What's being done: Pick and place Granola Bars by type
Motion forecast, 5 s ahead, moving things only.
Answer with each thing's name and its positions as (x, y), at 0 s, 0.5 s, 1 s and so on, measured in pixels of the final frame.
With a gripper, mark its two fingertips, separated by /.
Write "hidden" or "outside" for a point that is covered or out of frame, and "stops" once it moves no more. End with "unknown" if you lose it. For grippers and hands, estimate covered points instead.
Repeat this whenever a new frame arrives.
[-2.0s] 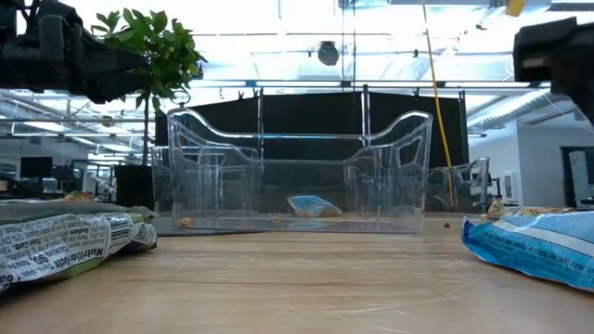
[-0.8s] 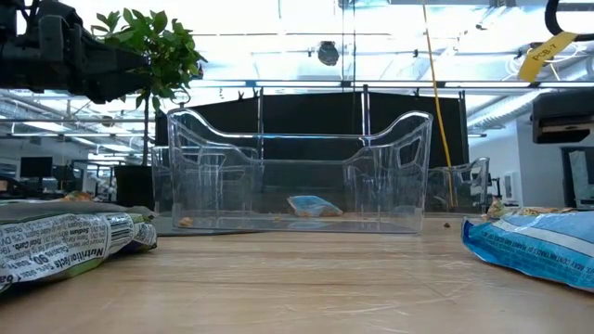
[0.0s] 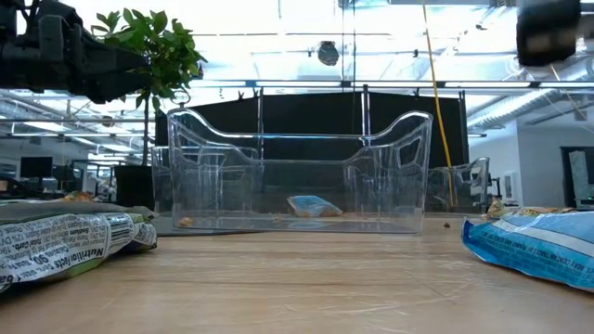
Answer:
pink-wrapped granola bar: hidden hidden hidden hidden hidden (386, 9) (398, 71) (406, 115) (425, 160) (441, 186) (446, 201)
robot's right gripper: outside outside outside outside outside outside (398, 67)/(398, 67) (406, 107)/(407, 107) (427, 156)/(427, 156) (443, 176)/(443, 176) (446, 190)/(446, 190)

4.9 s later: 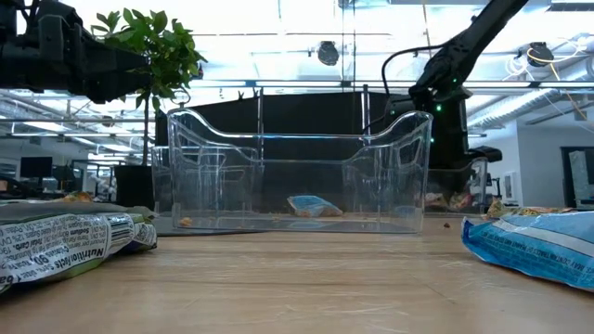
pink-wrapped granola bar: (447, 200) (441, 201) (432, 200) (422, 198) (408, 193) (412, 194) (409, 197) (402, 202) (395, 206) stops
clear plastic bin: (414, 186) (411, 186) (409, 186) (405, 186) (400, 186) (399, 186) (394, 186) (388, 186) (382, 186) stops
robot's right gripper: (447, 190)/(447, 190) (438, 192)/(444, 191) (425, 192)/(444, 189) (421, 191)/(439, 189) (412, 185)/(432, 184) (419, 185)/(422, 185) (401, 181)/(410, 181) (387, 170)/(409, 175) (381, 138)/(398, 145) (373, 85)/(386, 97) (386, 3)/(390, 23)

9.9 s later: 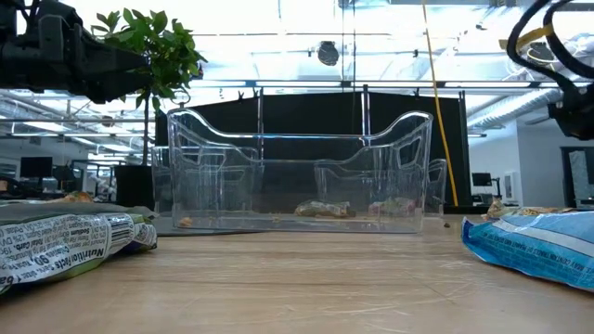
red and white granola bar: hidden hidden hidden (587, 145) (504, 27) hidden hidden hidden (351, 45) (356, 88) (363, 127)
robot's right gripper: outside outside outside outside outside outside outside outside (348, 10)/(348, 10) (346, 69)/(346, 69) (352, 112)/(352, 112)

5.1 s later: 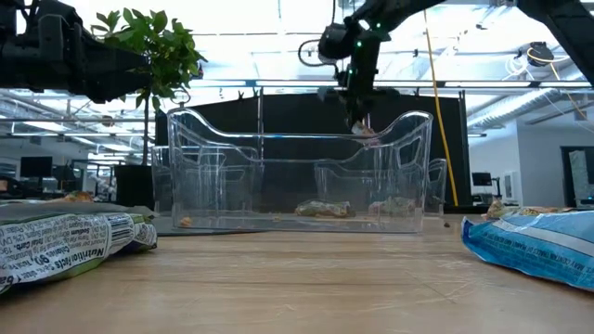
red and white granola bar: (365, 135) (373, 164) (374, 183) (375, 202) stops
robot's right gripper: (354, 119)/(354, 119) (363, 153)/(363, 153) (363, 171)/(363, 171) (367, 193)/(368, 193) (365, 193)/(372, 192) (356, 194)/(371, 192) (349, 185)/(370, 183) (345, 109)/(364, 110) (360, 46)/(379, 47) (378, 6)/(385, 9) outside

